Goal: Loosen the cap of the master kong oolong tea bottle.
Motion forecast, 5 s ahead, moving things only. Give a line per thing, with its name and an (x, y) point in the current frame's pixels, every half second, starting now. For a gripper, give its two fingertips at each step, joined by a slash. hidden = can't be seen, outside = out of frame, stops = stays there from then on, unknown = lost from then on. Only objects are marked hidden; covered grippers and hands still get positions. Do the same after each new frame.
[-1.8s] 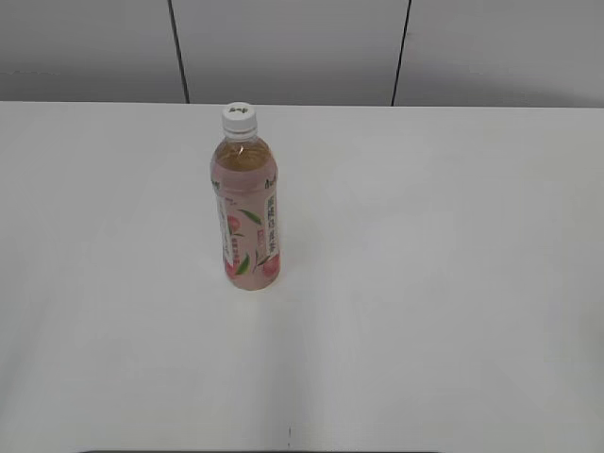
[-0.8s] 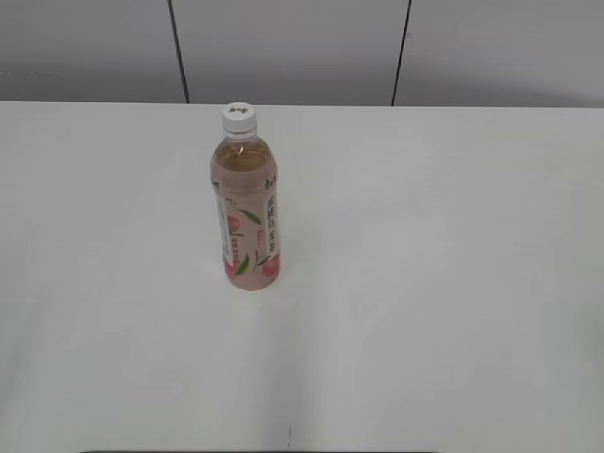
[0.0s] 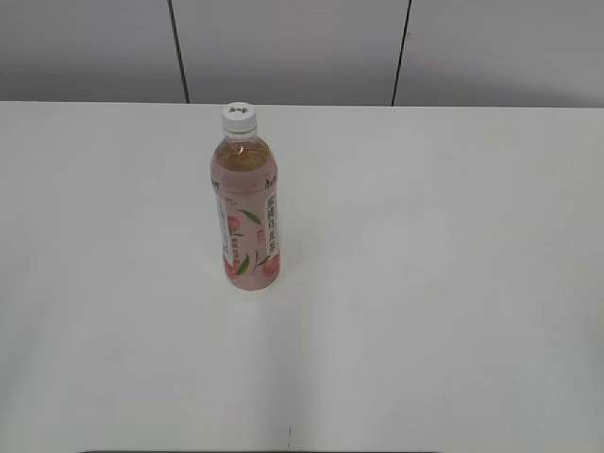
robot's left gripper: outside outside outside outside outside (58, 147)/(101, 162) (11, 200)/(57, 205) (75, 169)/(117, 197) (114, 196)/(160, 225) (167, 194)/(214, 229) (197, 198)/(242, 226)

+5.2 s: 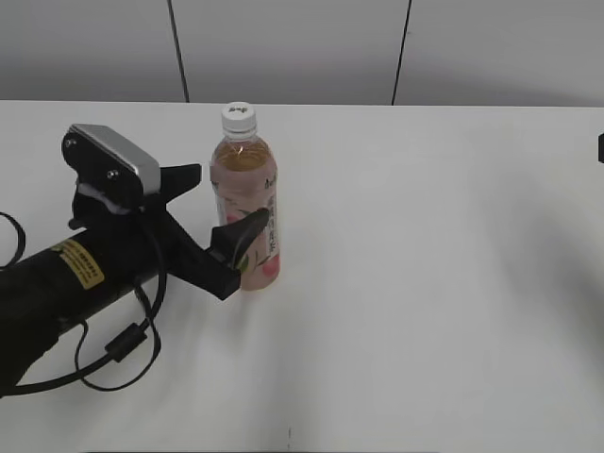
pink oolong tea bottle: (246, 205) (246, 205) (247, 205) (263, 213) (267, 215) stops
white bottle cap: (240, 117) (240, 117) (240, 117) (262, 129) (270, 134) (275, 138) (279, 141) stops
robot's left gripper: (207, 184)/(253, 210) (231, 171)/(274, 195) (248, 171)/(282, 189) (263, 176)/(294, 197) (277, 182)/(306, 207) stops
robot's right gripper: outside outside outside (521, 88)/(571, 71) (427, 34)/(468, 39) (314, 70)/(362, 82) (285, 90)/(335, 114) (284, 104)/(325, 109) (282, 65)/(293, 30) (293, 67)/(273, 17) (288, 70)/(275, 24)

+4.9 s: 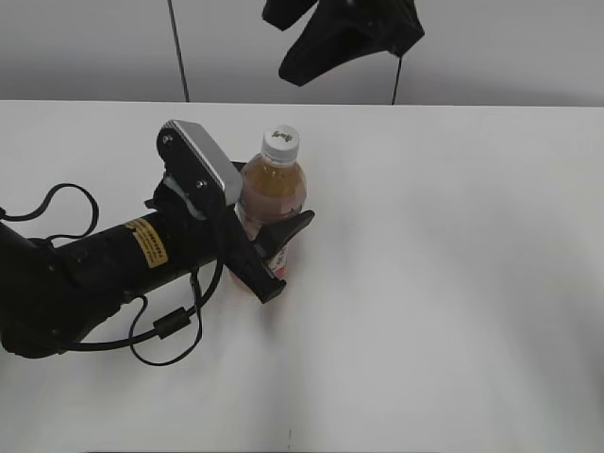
pink oolong tea bottle: (268, 214) (268, 214) (268, 214) (268, 214) (268, 214) (268, 214) (268, 214) (267, 215) (262, 216) stops
robot's right gripper: (291, 70)/(274, 22) (281, 64)/(284, 32) (261, 40)/(301, 51) (276, 77)/(321, 100) (259, 107)/(305, 126) (264, 129)/(310, 147) (263, 142)/(295, 154) (272, 149)/(300, 147) (303, 154)/(313, 136) (292, 149)/(286, 126) (284, 151)/(262, 128)

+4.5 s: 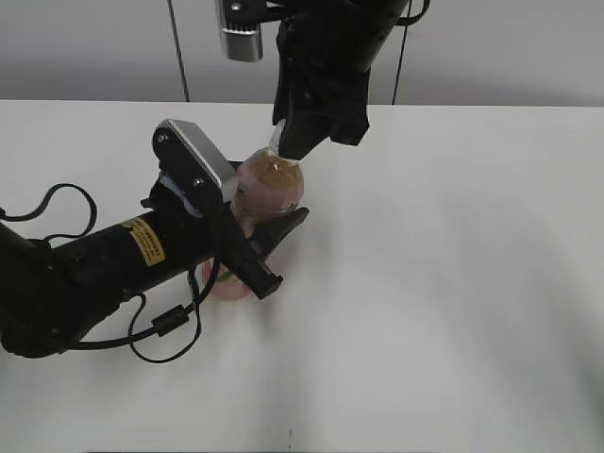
pink oolong tea bottle: (256, 217) (260, 215) (264, 214) (269, 214) (268, 213) (254, 204) (240, 198) (242, 200) (250, 206) stops
white bottle cap: (288, 139) (285, 137) (282, 135) (282, 126) (303, 84) (397, 78) (426, 190) (416, 261) (412, 273) stops
robot's left gripper: (273, 178)/(300, 207) (272, 176)/(300, 204) (273, 176)/(301, 205) (277, 178)/(304, 207) (277, 176)/(304, 206) (256, 170)/(287, 189) (238, 164)/(271, 177) (243, 166)/(275, 180) (253, 174)/(284, 190) (255, 172)/(292, 192) (234, 201)/(276, 223)
robot's right gripper: (291, 149)/(285, 126) (284, 151)/(261, 128) (283, 152)/(253, 137) (291, 137)/(260, 123) (307, 86)/(287, 60) (390, 86)/(397, 69) (418, 199)/(431, 188) (410, 270)/(423, 260) (403, 281)/(423, 267) (398, 281)/(425, 264) (397, 281)/(425, 264)

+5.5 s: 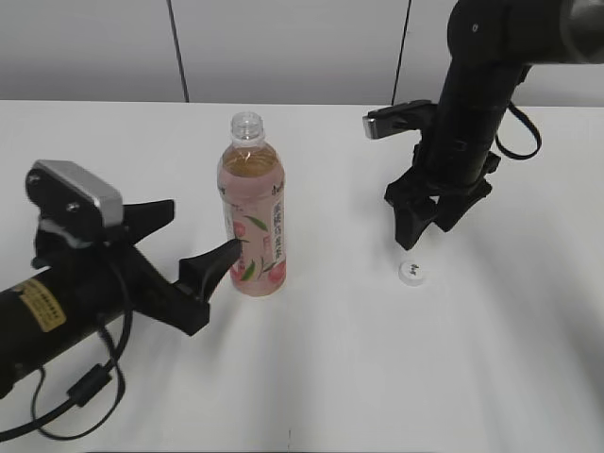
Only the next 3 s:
robot's left gripper: (182, 217)/(227, 240) (117, 223)/(166, 239) (51, 164)/(109, 180) outside stops
robot's right gripper: (409, 245)/(439, 229) (450, 184)/(493, 172) (528, 242)/(576, 227) outside outside stops

